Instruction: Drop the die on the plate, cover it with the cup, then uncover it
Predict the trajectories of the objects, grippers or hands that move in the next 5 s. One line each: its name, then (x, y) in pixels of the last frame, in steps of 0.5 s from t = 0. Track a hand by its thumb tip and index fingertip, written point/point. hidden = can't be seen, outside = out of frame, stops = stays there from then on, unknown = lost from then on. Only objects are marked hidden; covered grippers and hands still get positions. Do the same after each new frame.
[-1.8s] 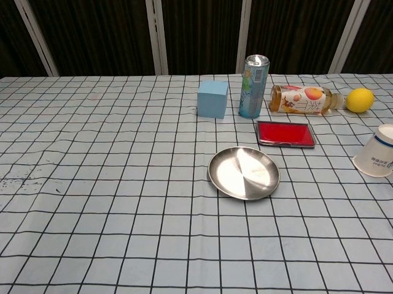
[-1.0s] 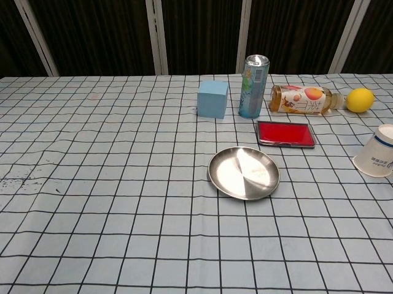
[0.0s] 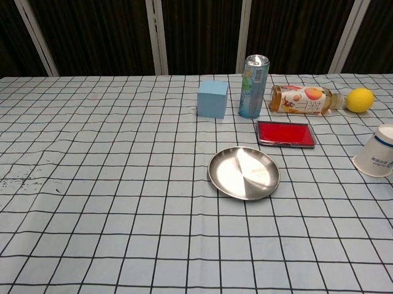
small white die: hidden hidden hidden hidden hidden hidden hidden hidden hidden (367, 124) (294, 135)
right five-fingered robot hand: outside outside outside outside outside outside outside outside outside (365, 134)/(372, 116) (293, 143)/(296, 128)

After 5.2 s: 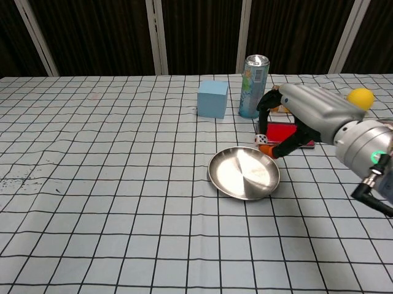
small white die: (261, 140) (241, 164) (241, 172) stops
right five-fingered robot hand: (260, 148)/(262, 134) (240, 171)/(242, 158) (240, 178)/(241, 166) (246, 179)/(236, 138) (287, 114)/(283, 65) (341, 130)/(332, 86) (373, 142)/(362, 101) (392, 151)/(380, 109) (392, 155)/(380, 118) (390, 154)/(380, 126) (390, 154)/(381, 127)

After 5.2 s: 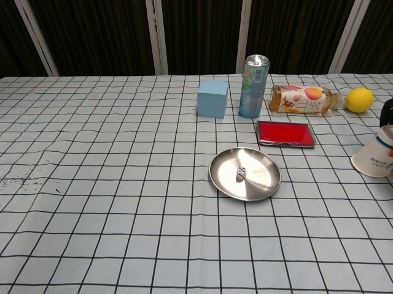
round metal plate: (245, 174) (245, 174) (245, 174) (245, 174) (244, 174) (240, 172) (237, 169) (242, 169) (242, 177) (236, 179) (234, 168)
white paper cup with blue stripe: (378, 152) (367, 145) (314, 141) (259, 143) (240, 157) (230, 157) (230, 149) (242, 153) (239, 166) (225, 163) (234, 155)
right five-fingered robot hand: (389, 154)/(382, 127) (378, 146)/(370, 119) (324, 143)/(315, 114) (267, 145)/(258, 115) (247, 160)/(237, 131) (234, 161)/(225, 132) (235, 152)/(227, 124) (248, 157)/(240, 129) (247, 172)/(235, 142) (230, 168)/(220, 138) (238, 160)/(230, 130)

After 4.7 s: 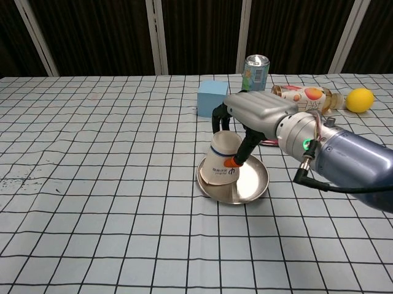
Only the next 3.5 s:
round metal plate: (233, 177) (235, 162) (238, 157) stops
white paper cup with blue stripe: (222, 159) (243, 152) (251, 151) (260, 138) (301, 115) (351, 128) (359, 144) (361, 146)
right five-fingered robot hand: (225, 164)/(216, 133) (247, 157)/(239, 127) (256, 157)/(247, 126) (264, 144)/(255, 114) (305, 120)/(298, 91) (355, 132)/(348, 104) (366, 147)/(357, 120) (379, 132)/(374, 76)

